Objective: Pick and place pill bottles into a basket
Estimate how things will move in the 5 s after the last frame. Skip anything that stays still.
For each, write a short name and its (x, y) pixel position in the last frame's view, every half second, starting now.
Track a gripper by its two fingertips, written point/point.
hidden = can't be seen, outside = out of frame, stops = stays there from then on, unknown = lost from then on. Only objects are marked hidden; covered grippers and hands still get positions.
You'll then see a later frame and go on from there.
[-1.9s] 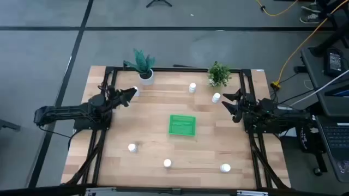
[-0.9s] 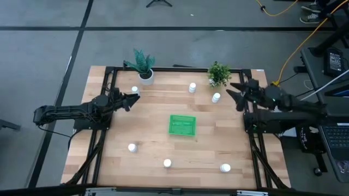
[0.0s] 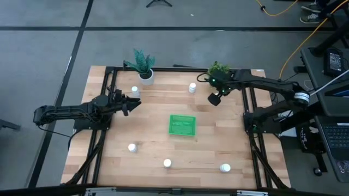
white pill bottle: (216, 97) (216, 97) (216, 97) hidden hidden hidden (189, 106) (186, 118) hidden hidden hidden
robot's right gripper: (212, 98)/(221, 90) (213, 98)/(221, 90) (212, 99)/(220, 92) (214, 99)/(218, 95) (213, 102)/(216, 99) (205, 103)/(207, 99) (193, 102)/(194, 98) (189, 121)/(190, 116) (186, 125)/(187, 119) (186, 122)/(187, 117) (191, 124)/(192, 119)

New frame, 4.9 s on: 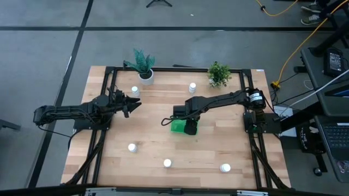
robot's right gripper: (192, 123)/(193, 119) (190, 124)/(191, 119) (191, 124)/(192, 119) (190, 127)/(193, 118) (186, 102)/(190, 92) (193, 72)/(198, 63) (194, 80)/(200, 70) (191, 87)/(196, 78) (189, 87)/(195, 78) (192, 91)/(197, 83) (190, 91)/(196, 82)

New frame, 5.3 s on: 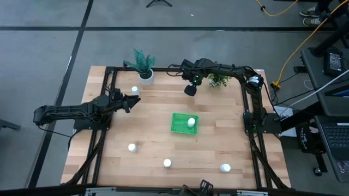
white pill bottle: (192, 88) hidden (178, 84) (173, 103) hidden hidden hidden hidden hidden hidden hidden
robot's right gripper: (191, 90)/(195, 83) (191, 89)/(193, 86) (179, 86)/(181, 82) (175, 108)/(176, 103) (183, 120)/(185, 115) (183, 124)/(185, 120) (182, 121)/(185, 117) stops

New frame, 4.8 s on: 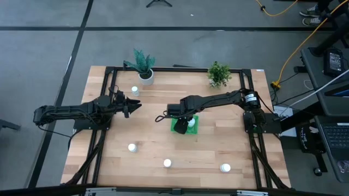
robot's left gripper: (141, 102)/(142, 105) (141, 102)/(142, 105) (141, 100)/(142, 103) (137, 95)/(135, 100) (137, 86)/(141, 93) (132, 85)/(139, 93) (131, 85)/(138, 92) (129, 90)/(135, 97) (132, 90)/(137, 95) (134, 89)/(138, 94) (135, 90)/(138, 93)
robot's right gripper: (182, 123)/(185, 117) (182, 124)/(186, 116) (170, 111)/(173, 102) (187, 77)/(193, 67) (201, 75)/(208, 66) stops

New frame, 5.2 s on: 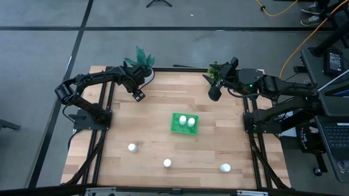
white pill bottle: hidden (148, 105) (157, 113) (160, 120) (176, 121) (178, 124) (177, 123) hidden hidden hidden hidden
green plastic basket: (184, 124) (184, 124) (184, 124) (184, 124) (184, 124) (184, 124) (184, 123) (183, 122) (183, 119) (182, 117) (182, 117)
robot's left gripper: (137, 93)/(139, 96) (147, 101)/(149, 105) (155, 109)/(156, 114) (159, 115)/(159, 121) (175, 116)/(174, 122) (177, 119)/(177, 124) (176, 121)/(175, 126) (176, 115)/(176, 120) (176, 112)/(176, 117) (176, 108)/(176, 114) (175, 107)/(176, 115)
robot's right gripper: (203, 75)/(210, 65) (199, 80)/(205, 71) (199, 79)/(205, 70) (198, 87)/(203, 78) (198, 91)/(203, 81) (199, 93)/(204, 83) stops

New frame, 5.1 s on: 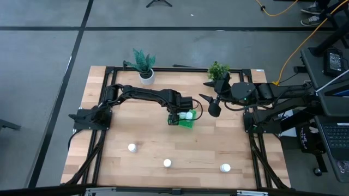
robot's left gripper: (175, 107)/(175, 115) (175, 102)/(175, 112) (150, 67)/(156, 78) (117, 56)/(128, 64) (128, 69)/(136, 78) (135, 72)/(141, 81) stops
robot's right gripper: (199, 95)/(203, 84) (200, 95)/(204, 85) (213, 124)/(214, 114) (224, 154)/(230, 146) (219, 168)/(231, 162) (221, 170)/(234, 165) (223, 171)/(234, 166) (221, 170)/(229, 167) (223, 171)/(228, 168) (221, 169)/(225, 167) (216, 161)/(217, 161)

